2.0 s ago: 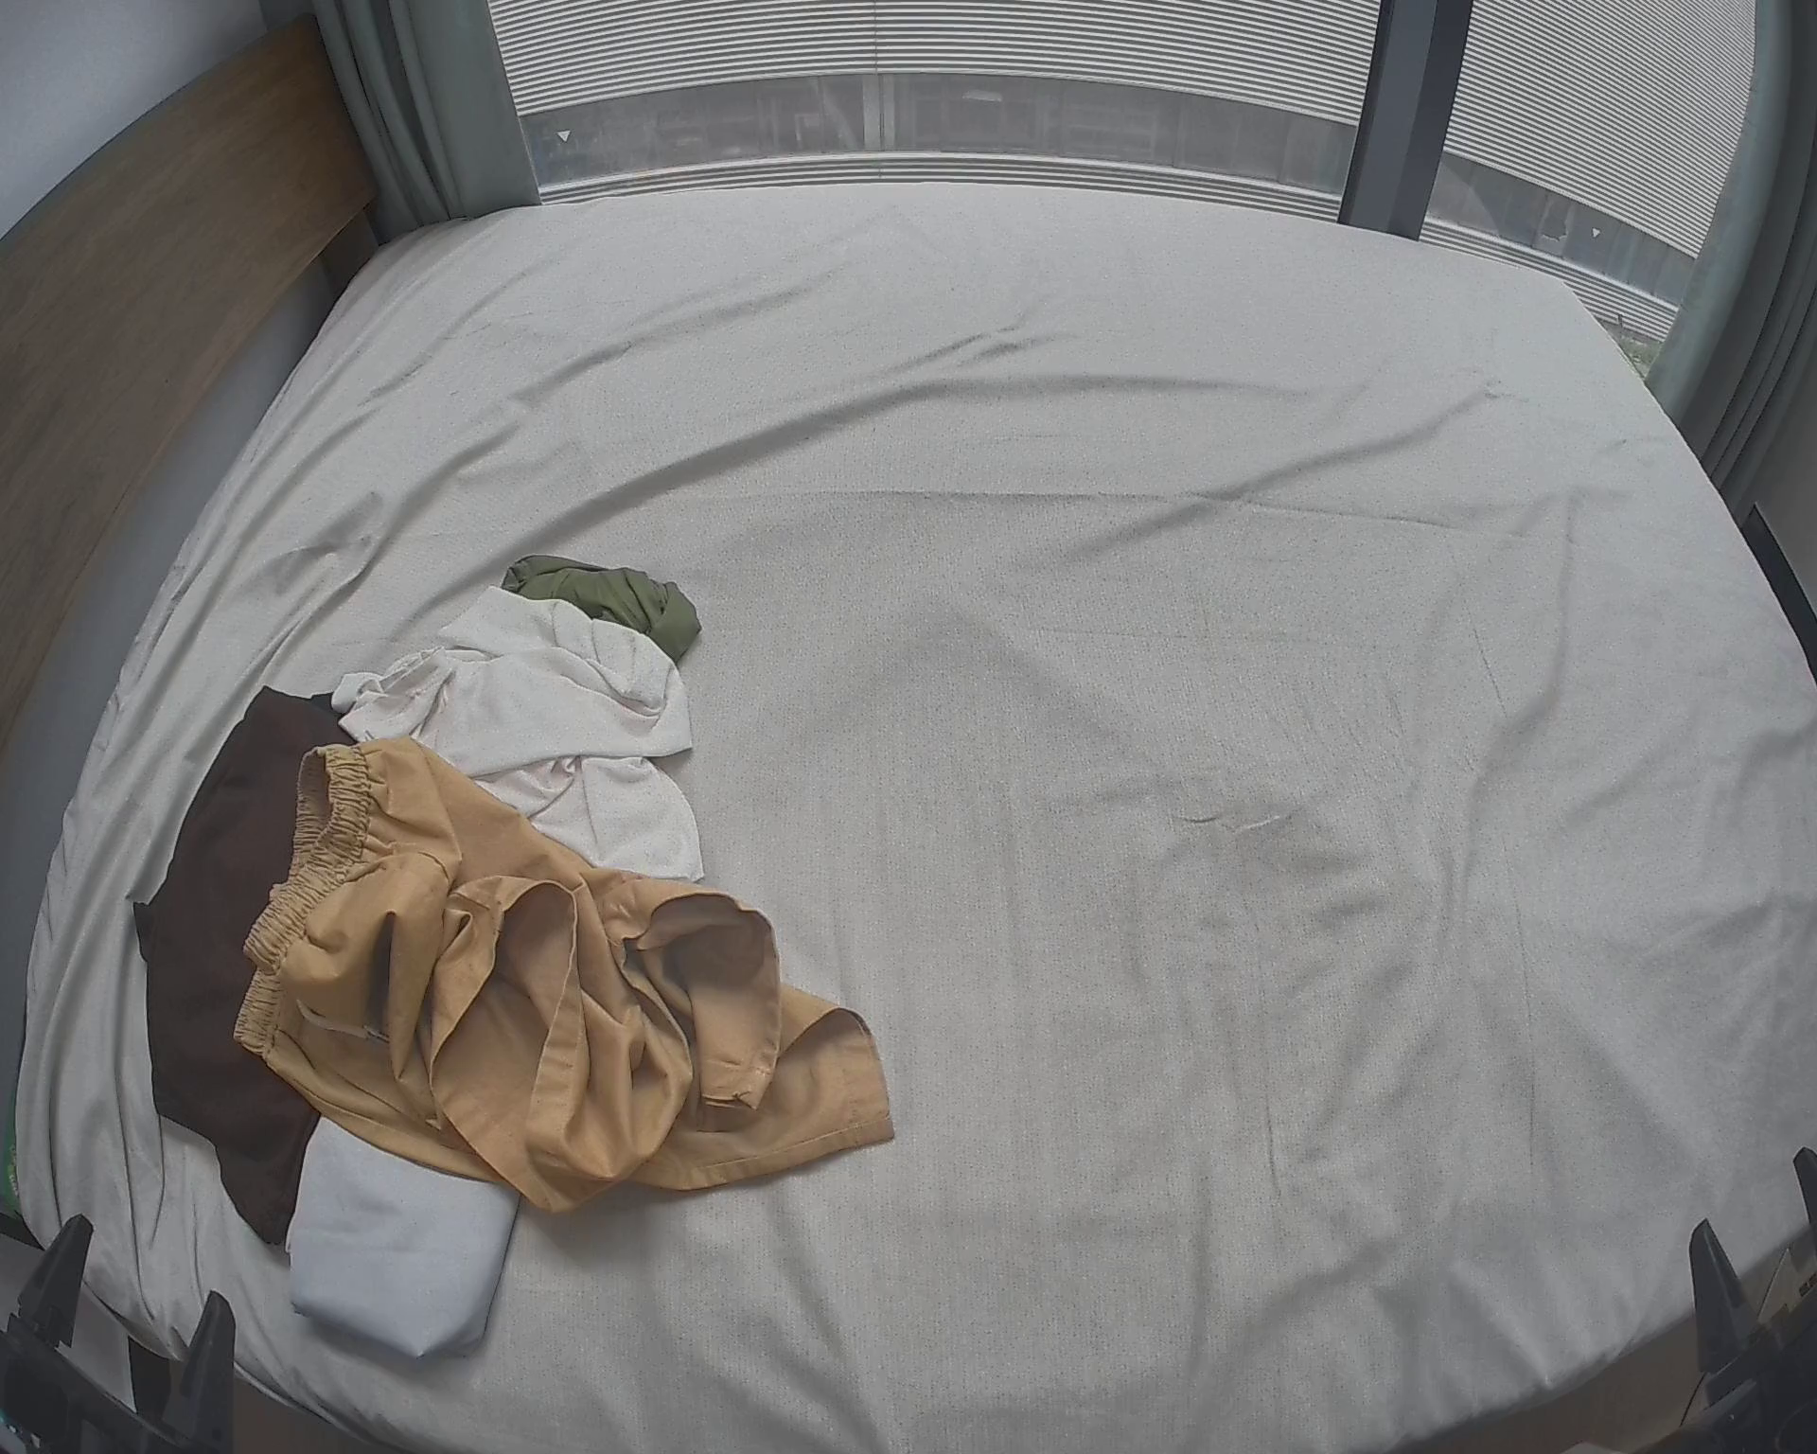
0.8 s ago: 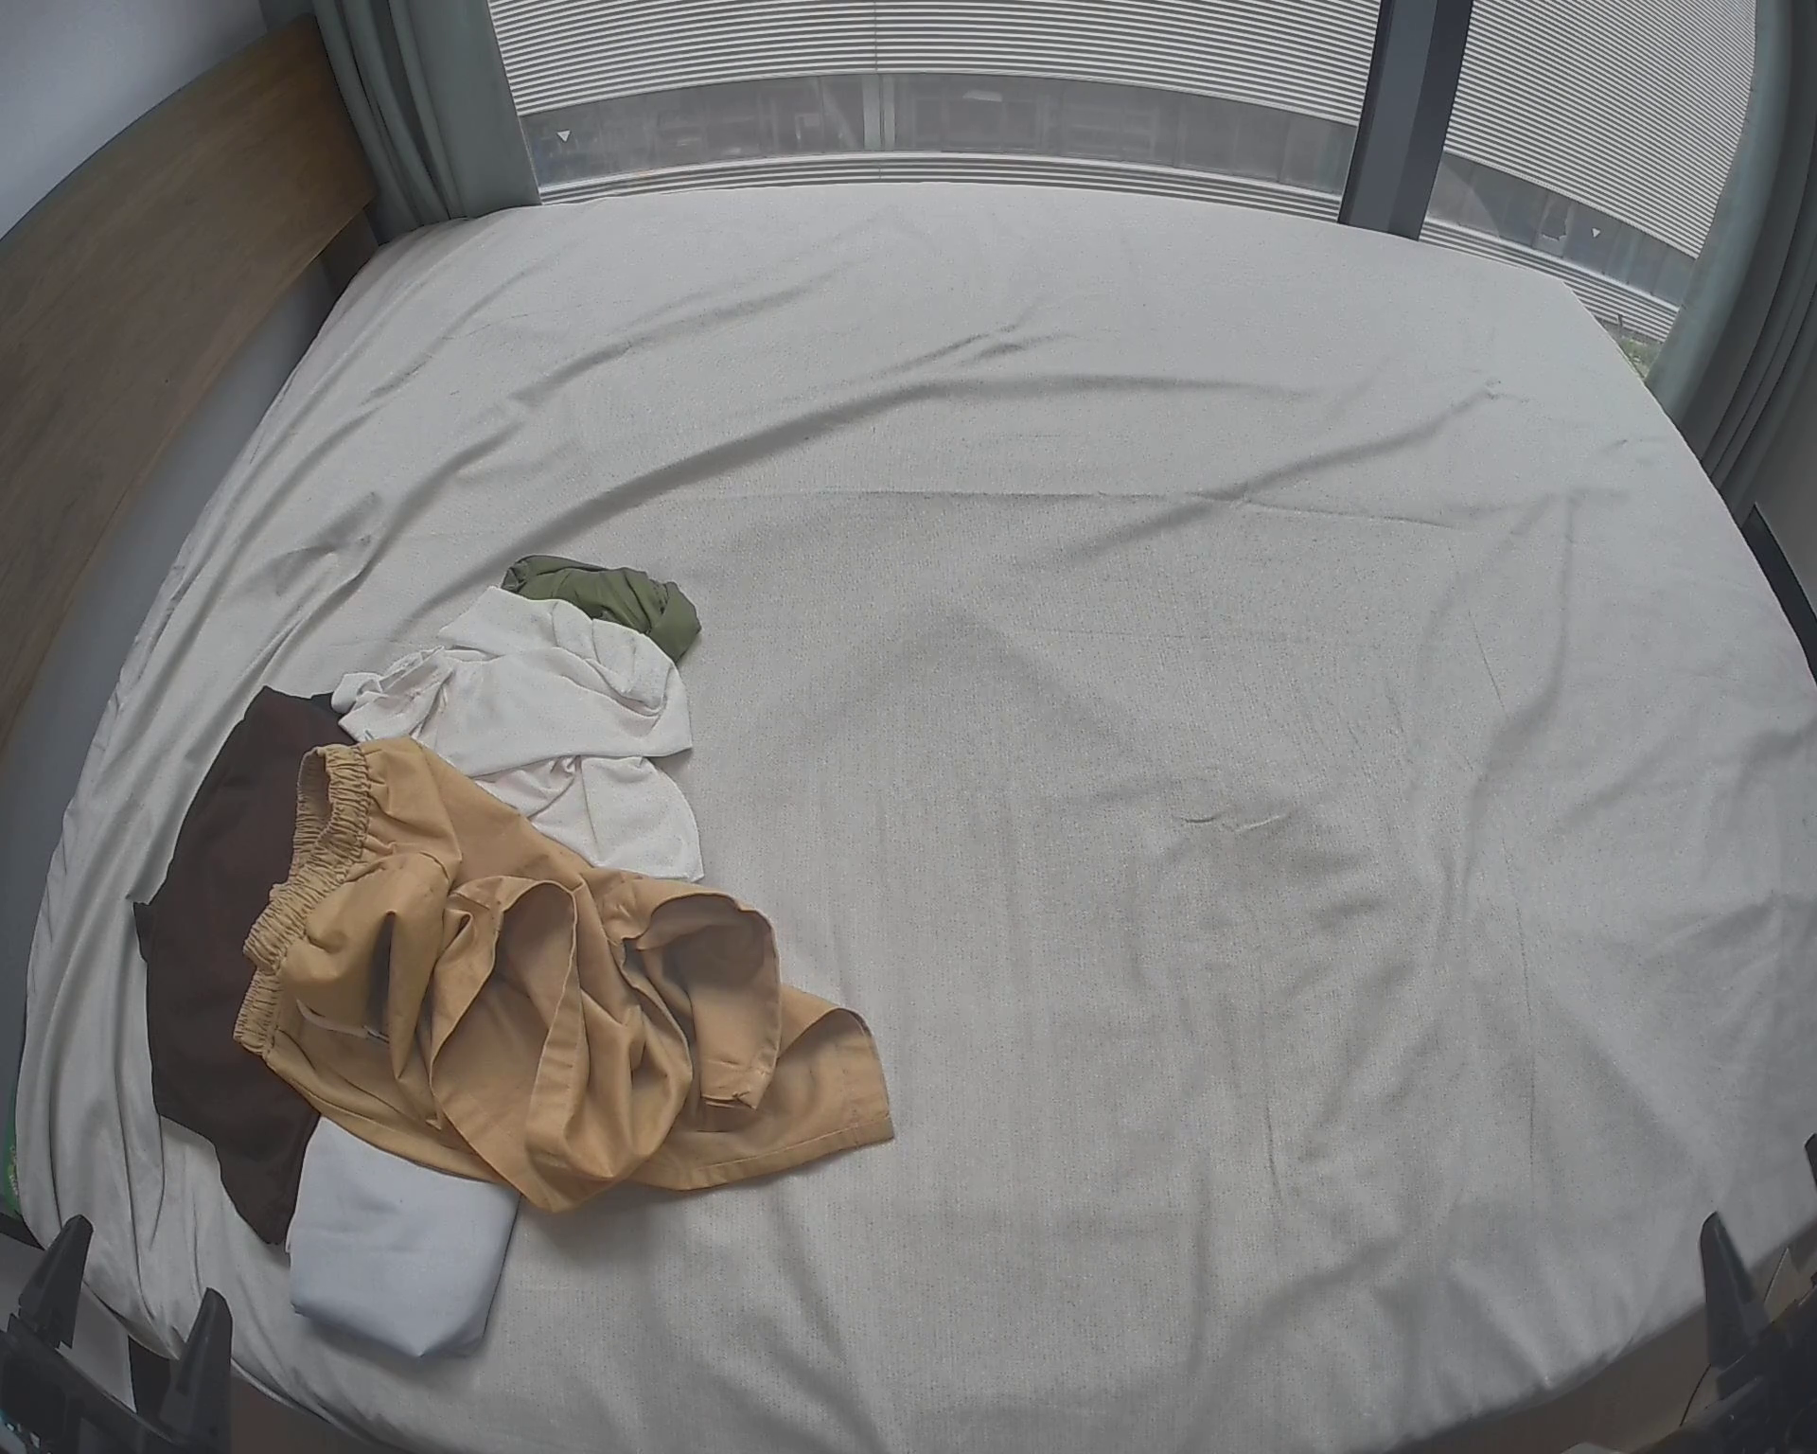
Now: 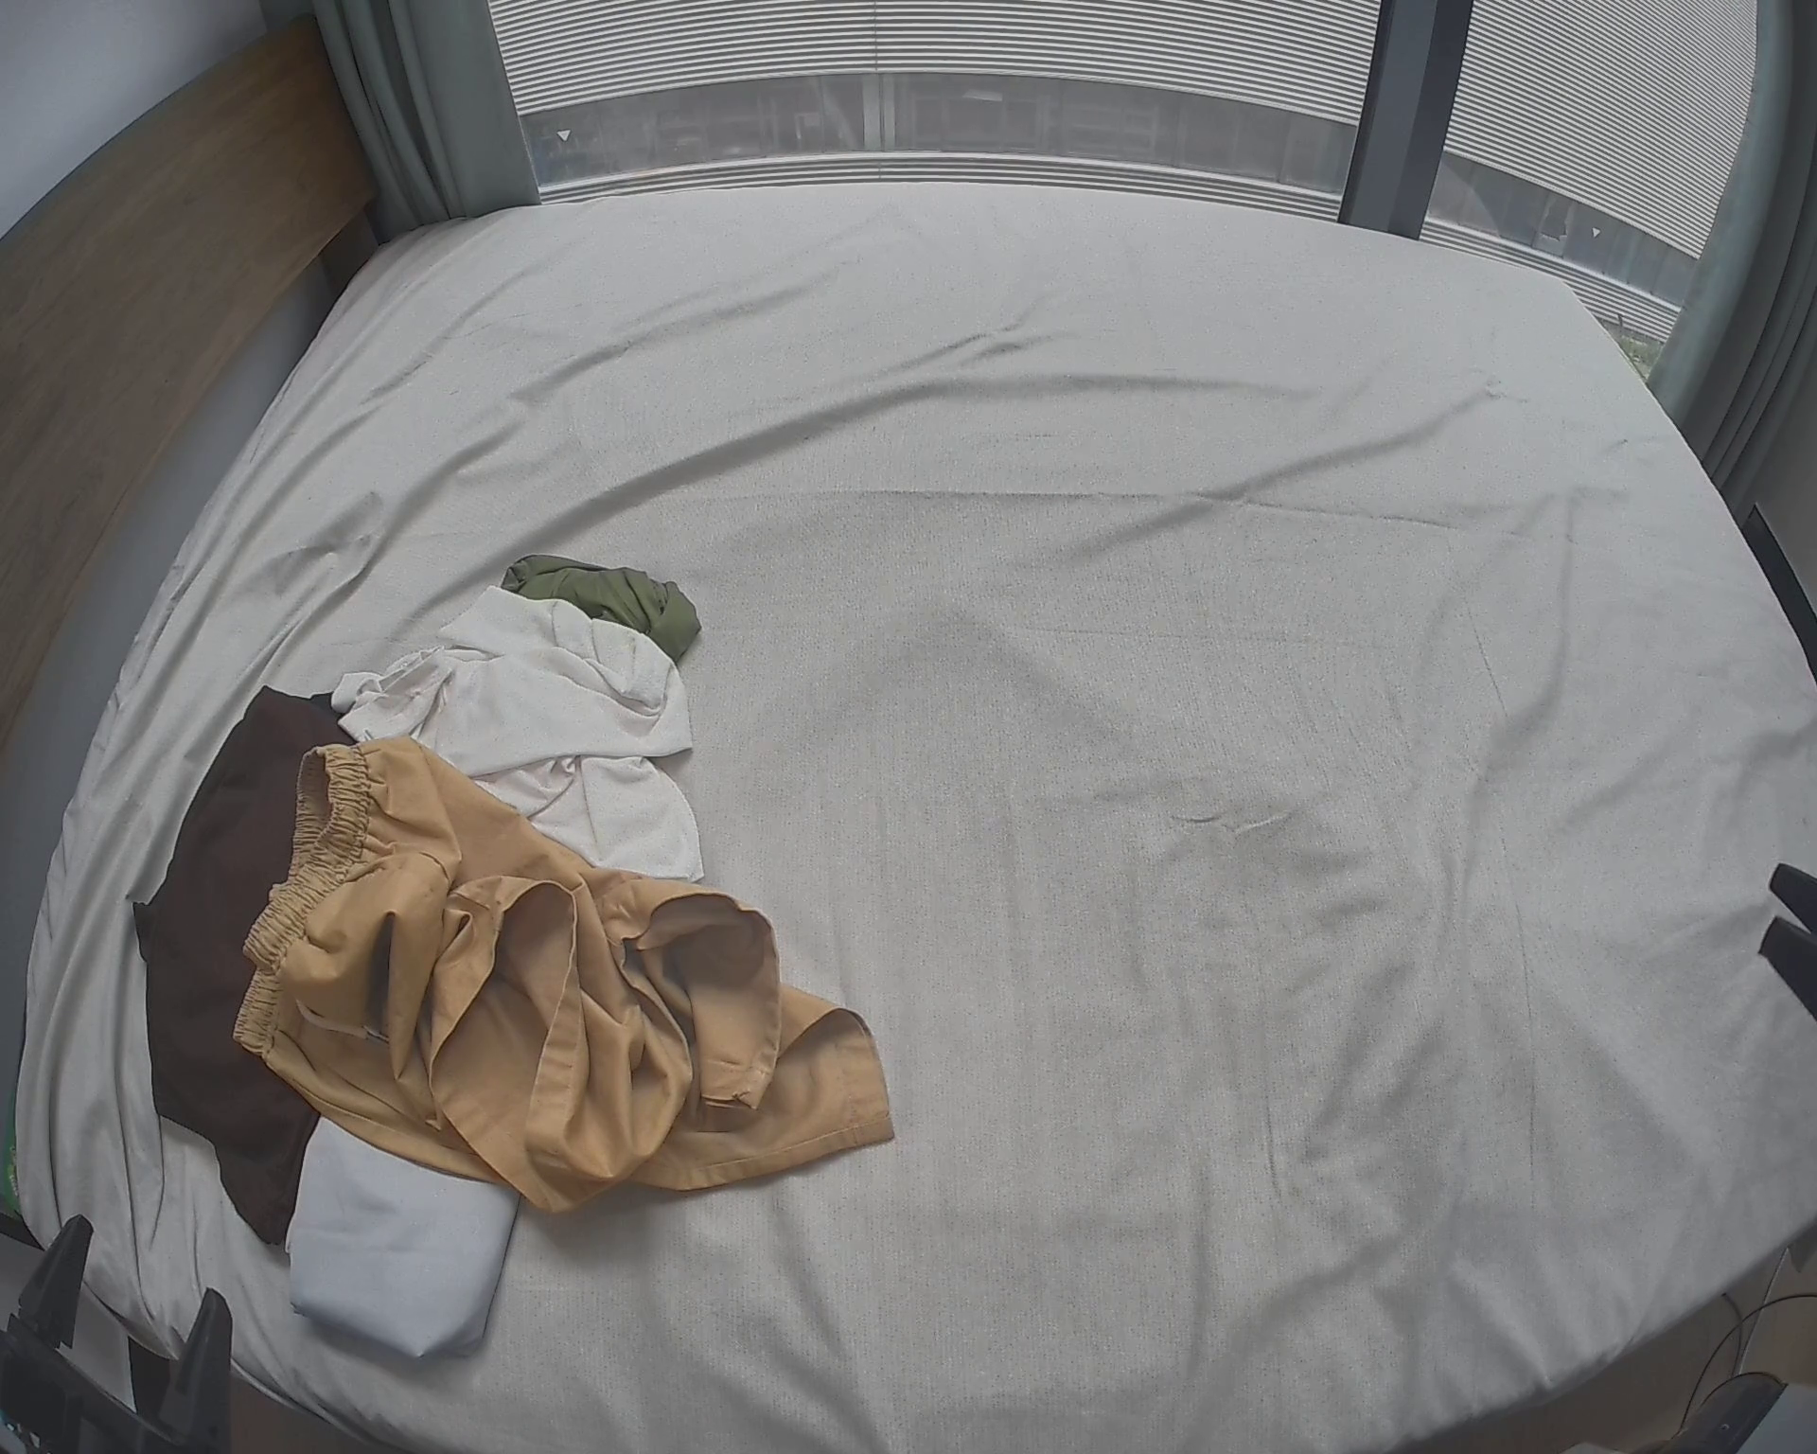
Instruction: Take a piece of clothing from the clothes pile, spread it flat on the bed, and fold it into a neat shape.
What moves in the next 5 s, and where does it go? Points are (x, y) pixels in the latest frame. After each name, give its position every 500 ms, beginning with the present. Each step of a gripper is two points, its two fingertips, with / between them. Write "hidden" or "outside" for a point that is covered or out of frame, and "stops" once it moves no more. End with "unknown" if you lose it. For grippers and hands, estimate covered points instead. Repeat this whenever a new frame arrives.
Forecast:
robot's right gripper: (1772, 911)/(1774, 858) (1584, 888)/(1602, 844) (1316, 883)/(1383, 859) (1132, 912)/(1235, 890) (999, 975)/(1120, 949) (913, 1036)/(1039, 1006) (846, 1086)/(975, 1052) (813, 1118)/(939, 1085) (783, 1121)/(907, 1091) (754, 1122)/(871, 1097) (830, 1116)/(837, 1114)

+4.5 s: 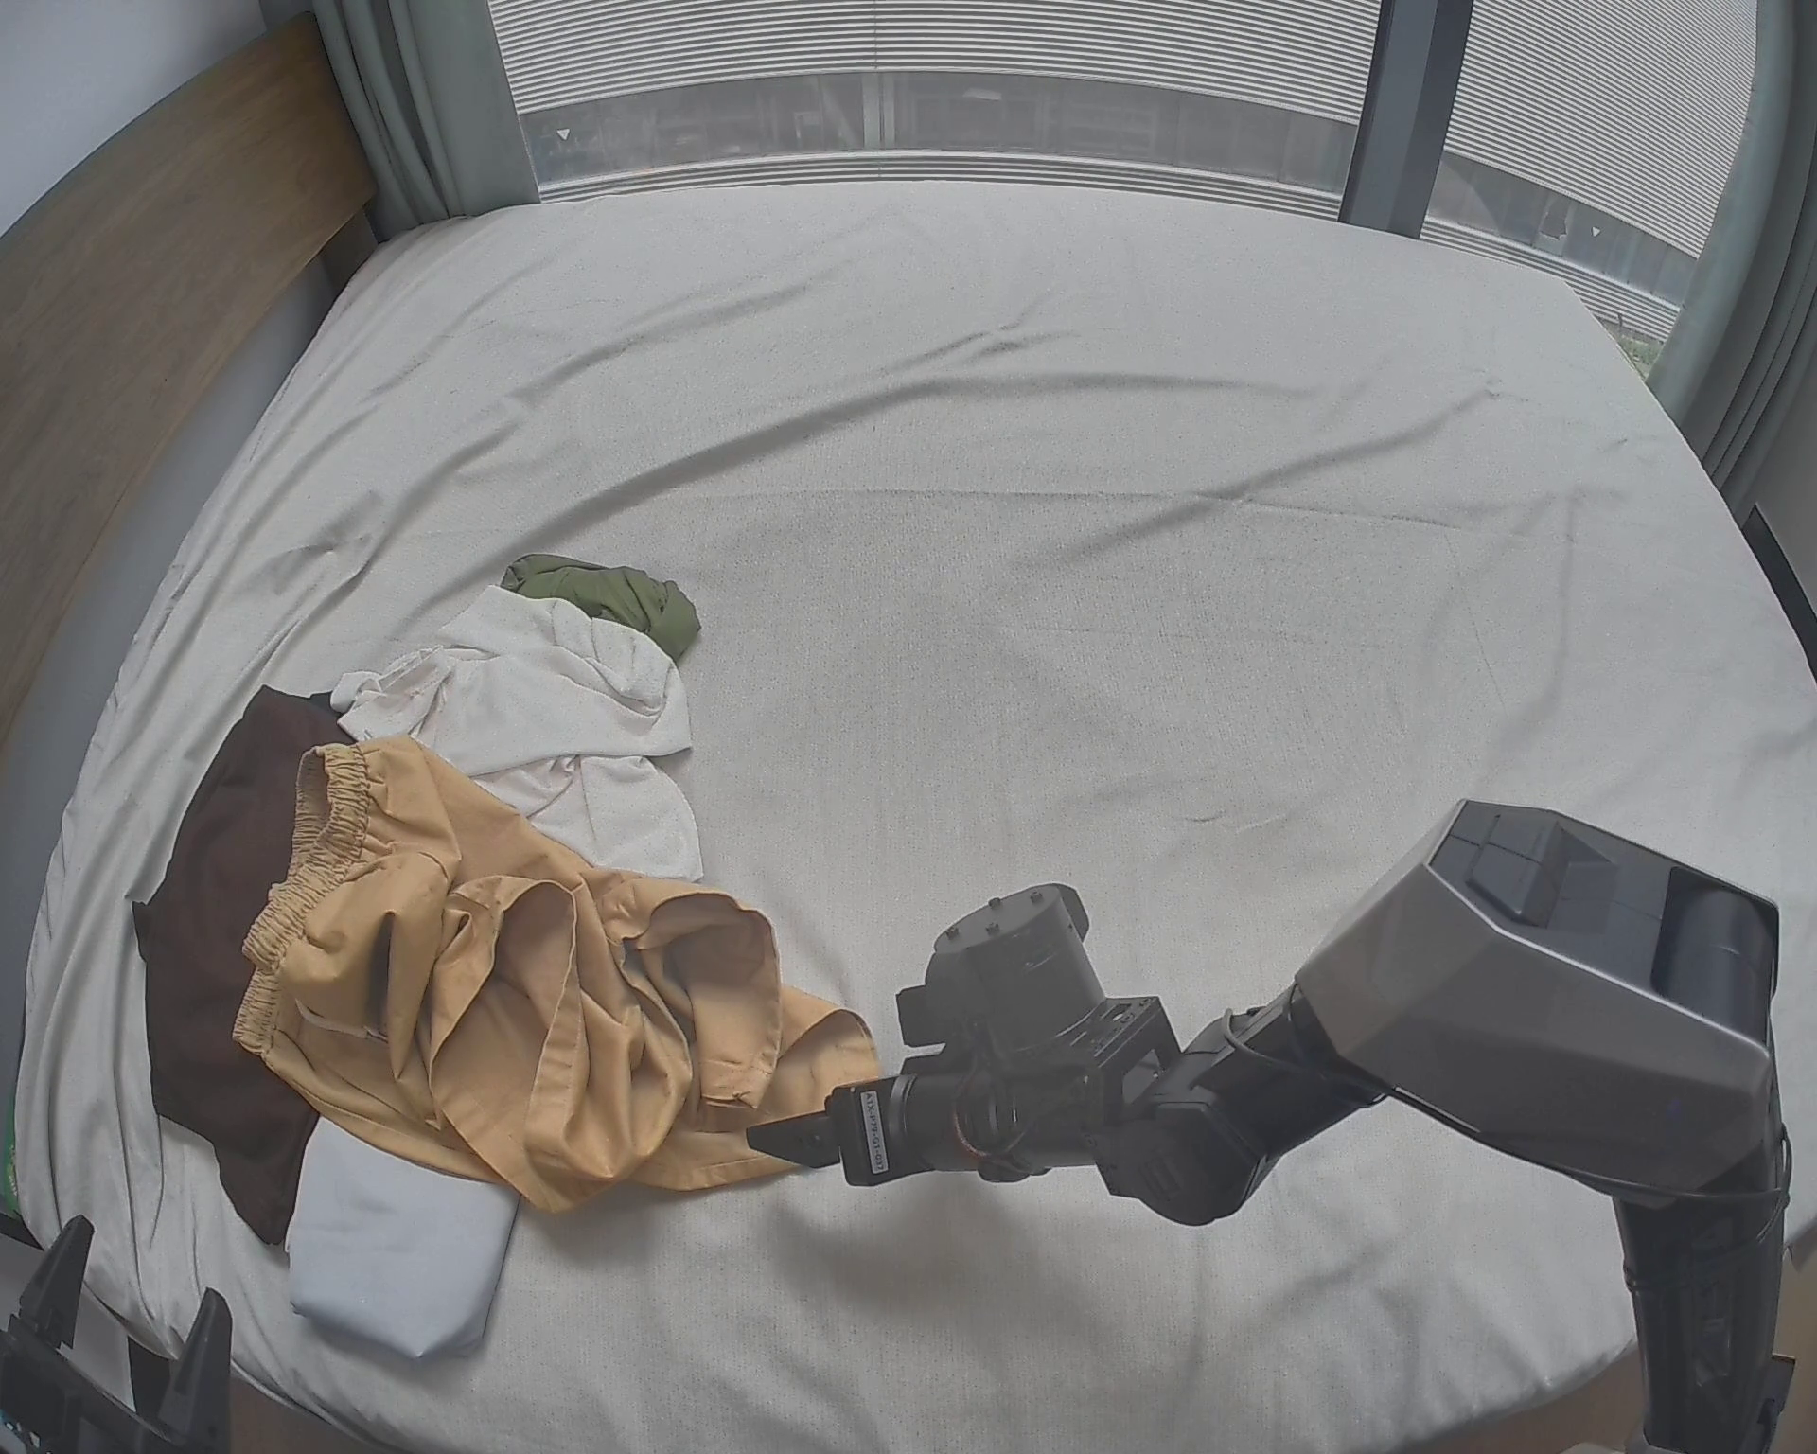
tan shorts: (539, 1000) (565, 1008) (591, 1015) (622, 1028) (690, 1056) (767, 1088) (835, 1110) (894, 1133) (944, 1154) (994, 1176) (1010, 1183)
robot's right gripper: (754, 1122)/(871, 1097) (830, 1116)/(837, 1114) (904, 1140)/(911, 1139) (993, 1153)/(1000, 1152) (1075, 1172)/(1083, 1170) (1167, 1183)/(1174, 1181) (1243, 1192)/(1250, 1191) (1310, 1201)/(1317, 1200) (1365, 1223)/(1371, 1222) (1408, 1246)/(1414, 1245) (1423, 1251)/(1430, 1250)

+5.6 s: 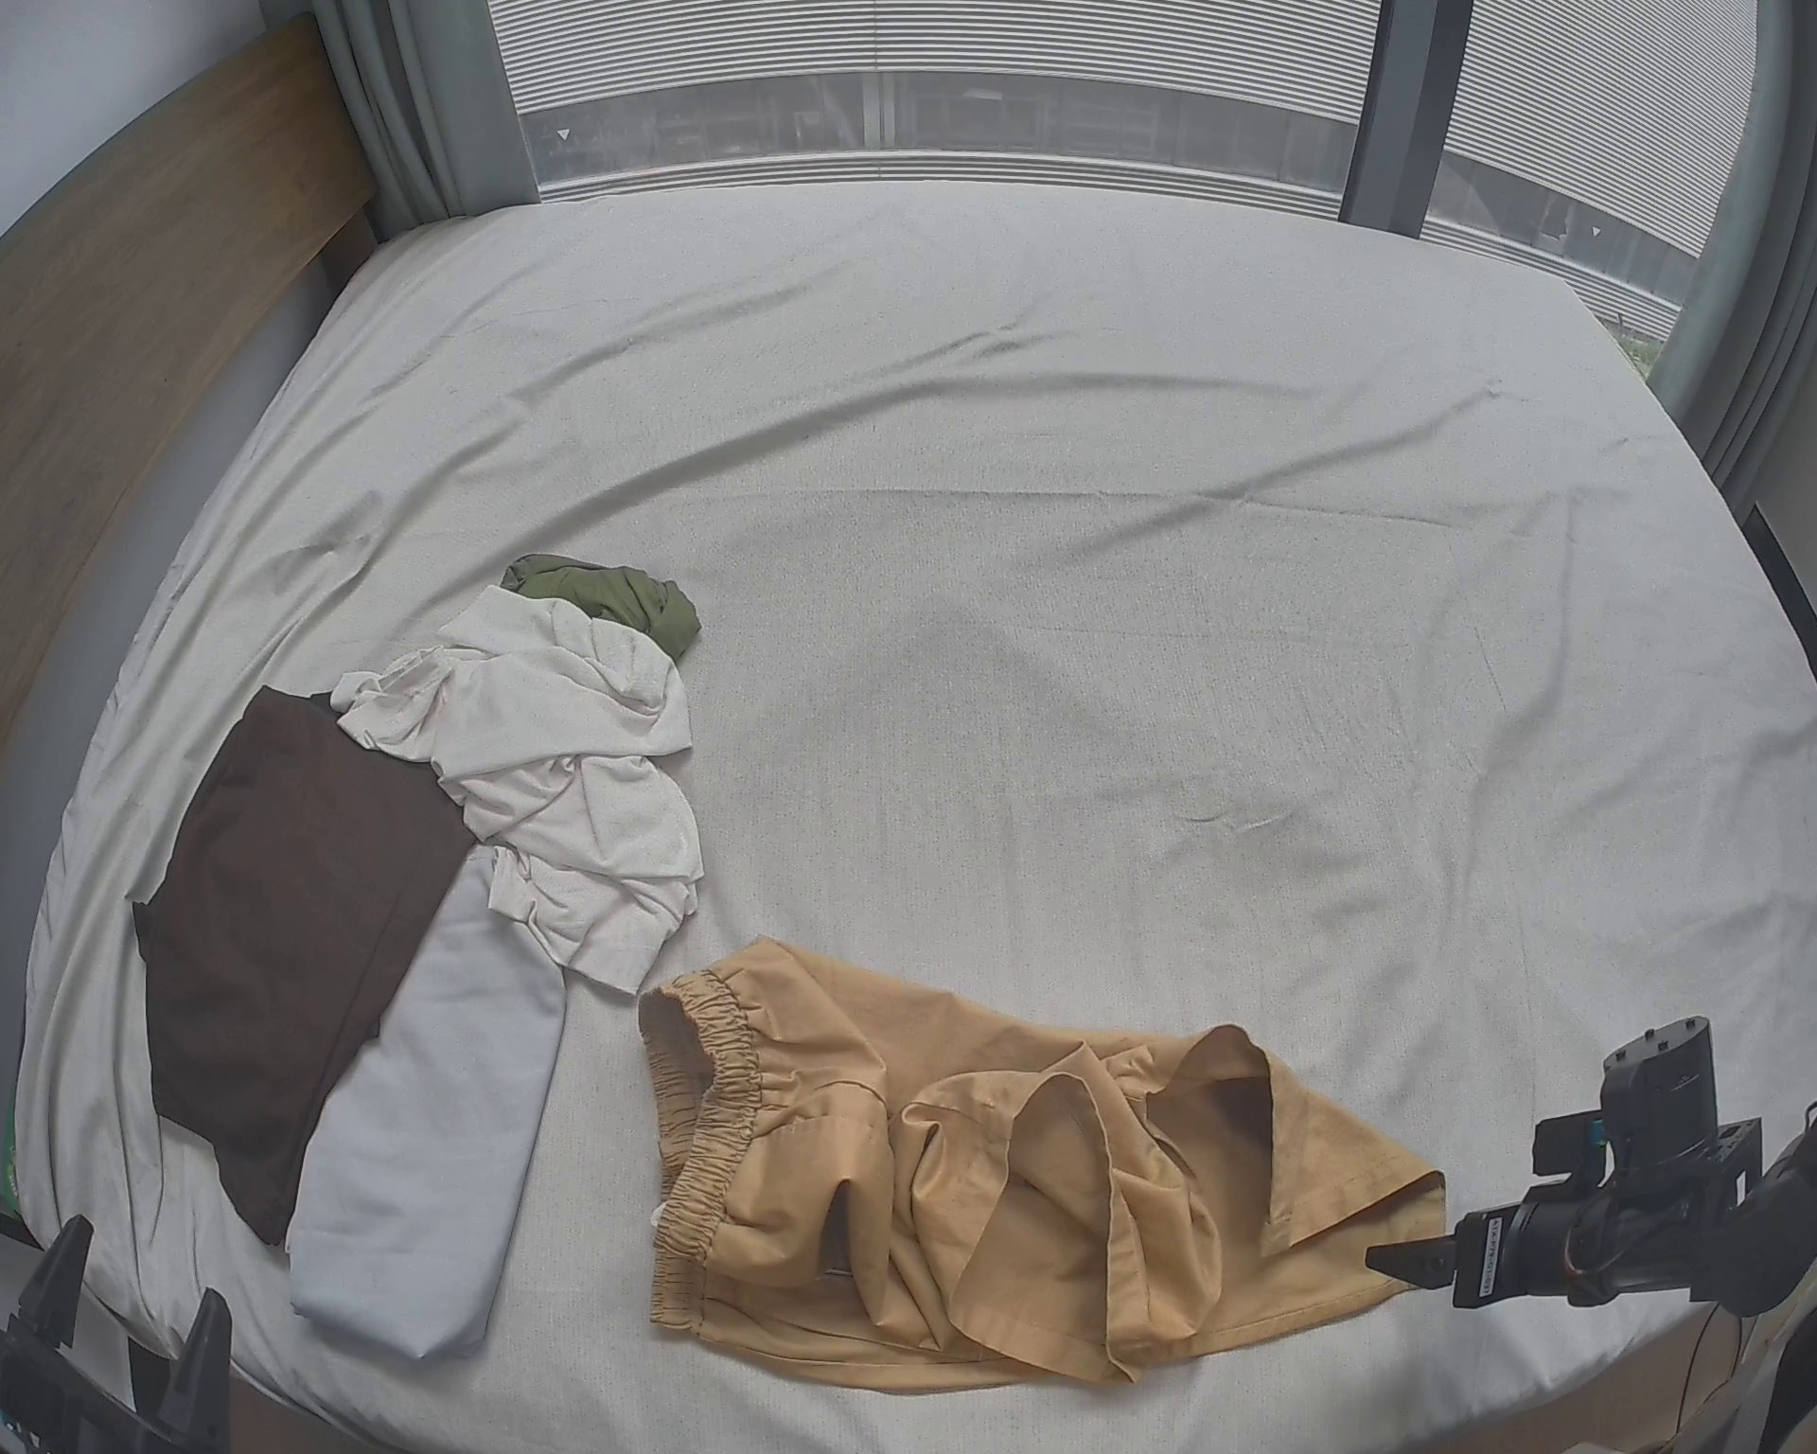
robot's left gripper: (86, 1218)/(211, 1292) (86, 1218)/(211, 1292) (85, 1218)/(210, 1291) (85, 1218)/(210, 1291) (85, 1218)/(211, 1291) outside/(62, 1197) (182, 875)/(210, 984) (442, 972)/(517, 1025) (540, 1031)/(623, 1059) (607, 1067)/(692, 1089) (674, 1055)/(762, 1056)
robot's right gripper: (1372, 1241)/(1479, 1219) (1336, 1163)/(1434, 1113) (1250, 1134)/(1325, 1064) (1212, 1142)/(1288, 1079) (1141, 1246)/(1215, 1156) (1114, 1272)/(1187, 1171) (1095, 1270)/(1168, 1169) (1137, 1229)/(1201, 1133) stops

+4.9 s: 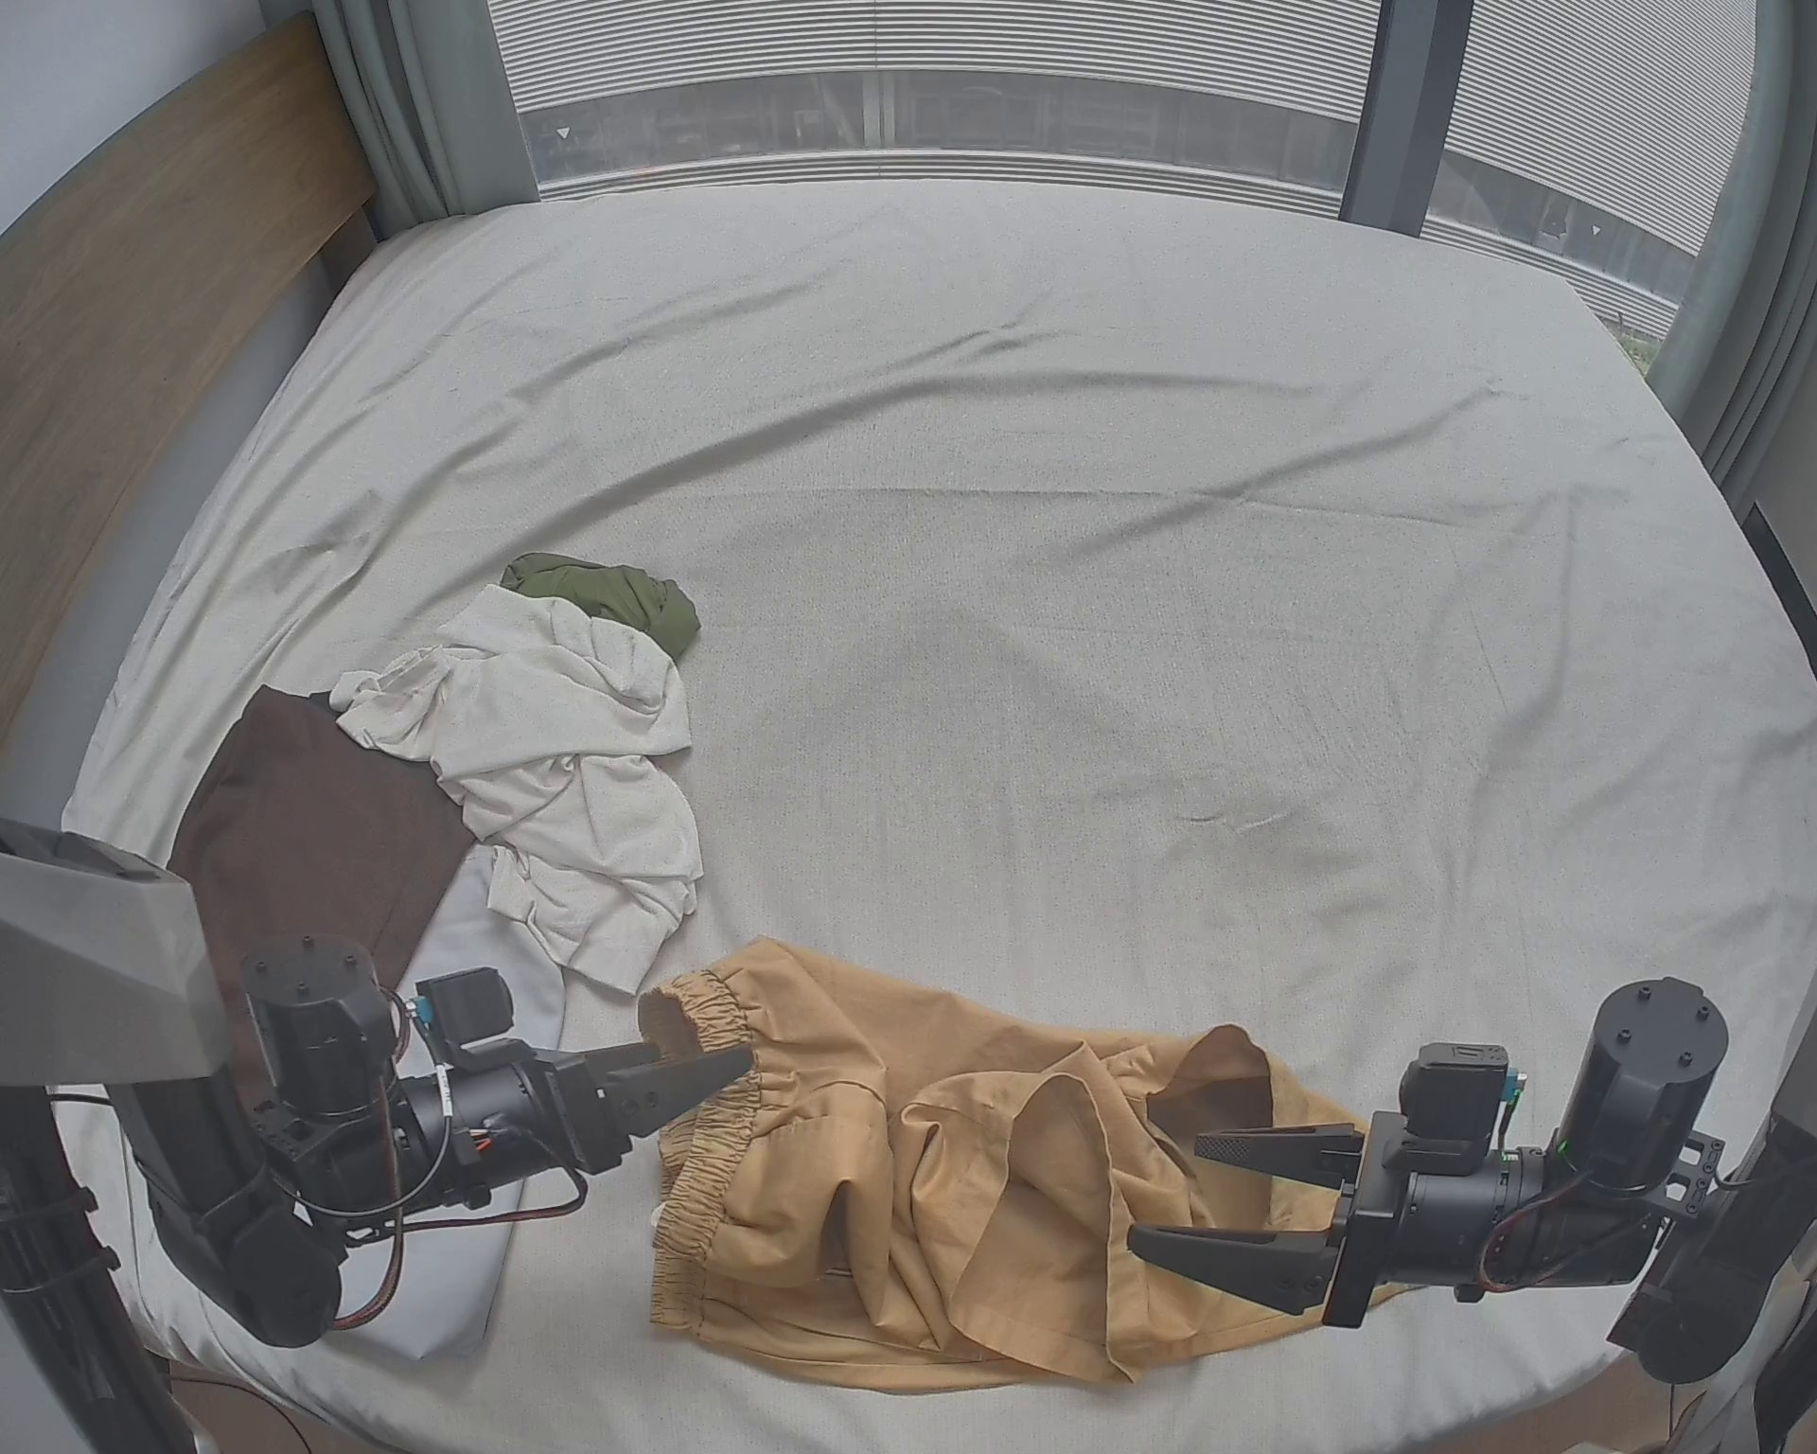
robot's left gripper: (661, 1049)/(749, 1054) (725, 1051)/(815, 1051) (782, 1055)/(833, 1054) (770, 1029)/(775, 1028) (754, 1057)/(793, 1054) (742, 1111)/(828, 1106) (781, 1112)/(786, 1111) (776, 1064)/(780, 1064) (753, 1031)/(758, 1031) (746, 1012)/(751, 1011) (749, 1007)/(753, 1007)
robot's right gripper: (1135, 1226)/(1203, 1134) (1135, 1224)/(1202, 1131) (1132, 1228)/(1199, 1134) (1131, 1223)/(1198, 1127) (1129, 1229)/(1196, 1133) (1130, 1231)/(1196, 1135) (1129, 1230)/(1196, 1134) (1108, 1249)/(1177, 1150) (1020, 1237)/(1104, 1144) (965, 1241)/(1058, 1160) (925, 1229)/(1021, 1155)

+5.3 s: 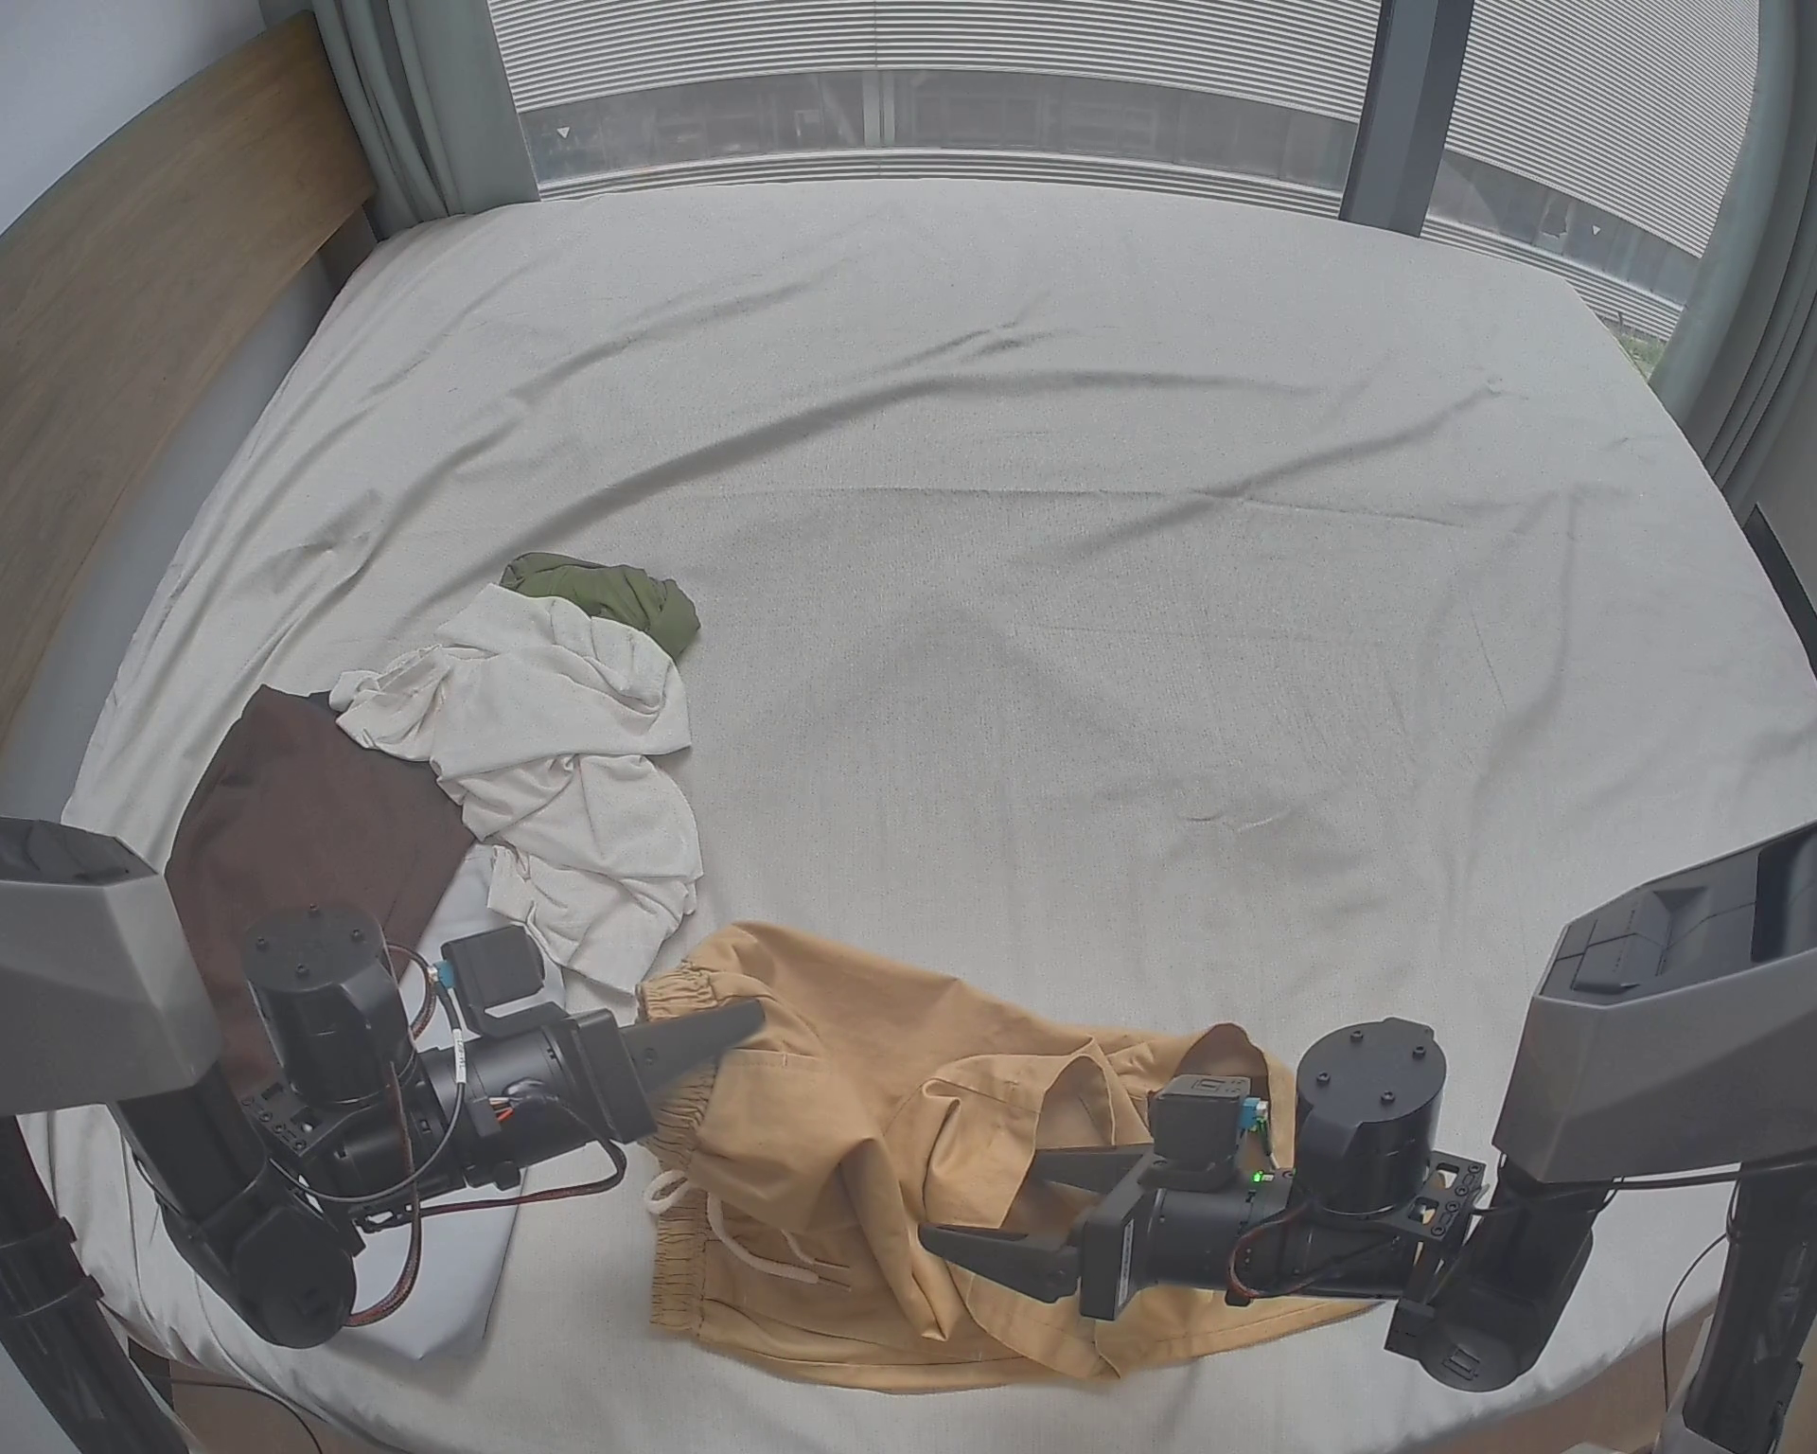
robot's right gripper: (927, 1216)/(1016, 1151) (1000, 1169)/(1004, 1166) (1083, 1129)/(1087, 1127) (1237, 1098)/(1238, 1096) (1242, 1186)/(1243, 1183) (1188, 1241)/(1220, 1176) (1127, 1104)/(1173, 1062) (1063, 1080)/(1118, 1049) (1025, 1087)/(1081, 1057) (1053, 1065)/(1056, 1063) (1133, 1006)/(1136, 1005)

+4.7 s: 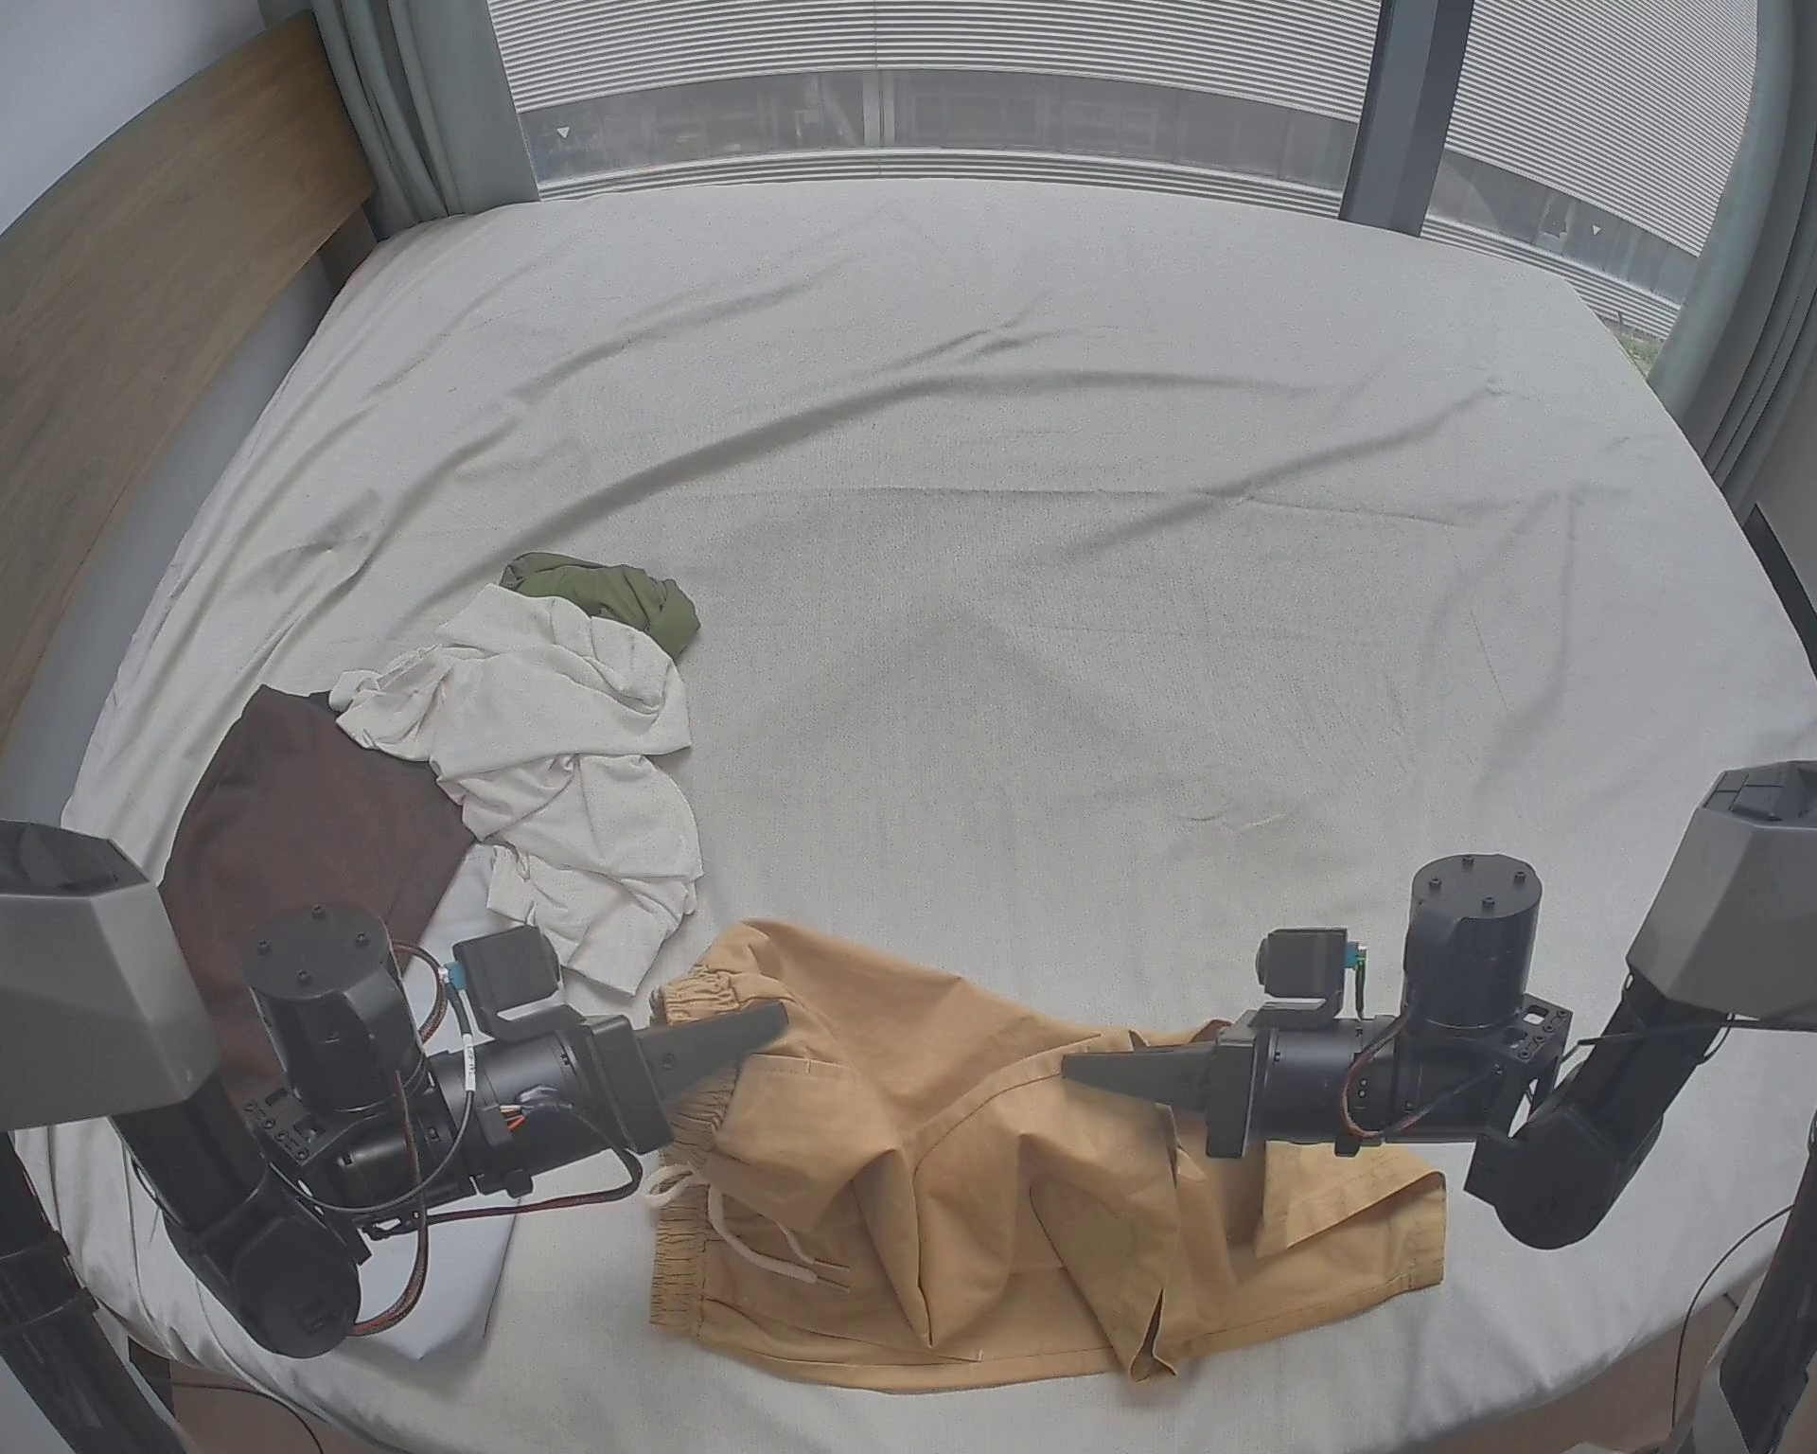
tan shorts: (1005, 1176) (1011, 1167) (1019, 1156) (1027, 1138) (1035, 1114) (1044, 1090) (1050, 1067) (1054, 1050) (1057, 1043) stops
robot's left gripper: (774, 1012)/(779, 1012) (770, 997)/(775, 997) (760, 967)/(764, 967) (743, 926)/(747, 926) (705, 889)/(709, 889) (672, 853)/(676, 852) (658, 837)/(662, 836) (638, 829)/(642, 828) (636, 829)/(640, 827) (651, 834)/(655, 833) (653, 818)/(658, 817)
robot's right gripper: (1073, 1053)/(1076, 1051) (1177, 1006)/(1179, 1004) (1285, 966)/(1286, 964) (1349, 889)/(1349, 888) (1385, 822)/(1385, 822) (1433, 762)/(1433, 763) (1475, 714)/(1475, 715) (1500, 701)/(1500, 703) (1516, 701)/(1516, 702) (1539, 696)/(1539, 697) (1525, 708)/(1525, 710)

